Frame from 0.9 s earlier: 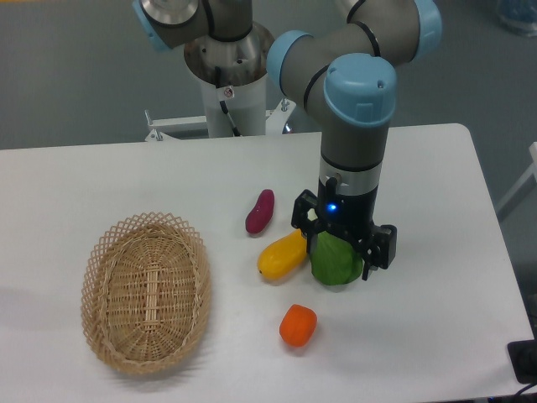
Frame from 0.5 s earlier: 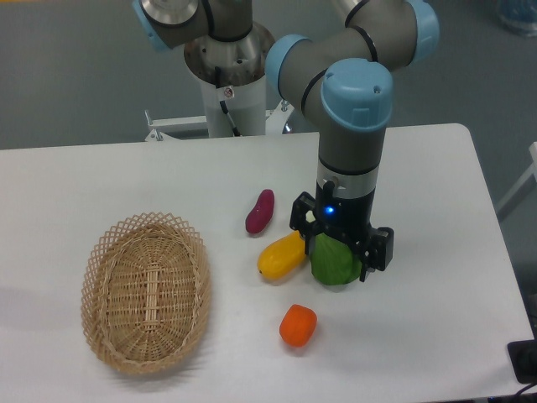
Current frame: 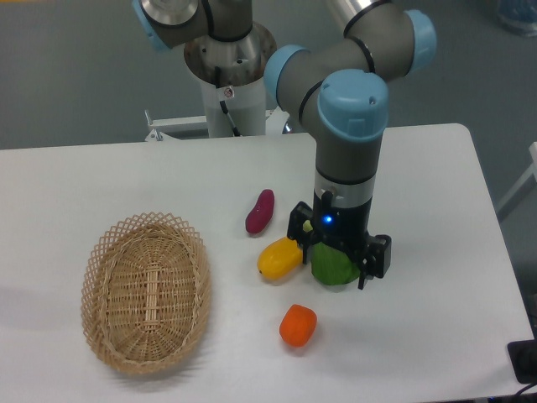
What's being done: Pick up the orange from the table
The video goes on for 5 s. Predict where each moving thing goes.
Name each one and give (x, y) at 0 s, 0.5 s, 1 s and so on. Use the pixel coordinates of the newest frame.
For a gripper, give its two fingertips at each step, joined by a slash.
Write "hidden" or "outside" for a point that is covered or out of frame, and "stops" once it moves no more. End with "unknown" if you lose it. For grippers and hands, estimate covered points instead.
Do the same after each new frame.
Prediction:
orange fruit: (298, 326) (298, 326) (298, 326) (298, 326) (298, 326) (297, 326) (299, 326) (307, 322) (316, 319) (323, 310) (328, 278)
gripper: (362, 283)/(311, 260) (335, 307)/(286, 286) (322, 315)/(278, 294) (311, 325)/(268, 307) (314, 333)/(271, 314) (321, 332)/(278, 315) (316, 331)/(284, 318) (311, 329)/(289, 320) (330, 333)/(308, 324) (336, 305)/(310, 293) (350, 247)/(324, 232)

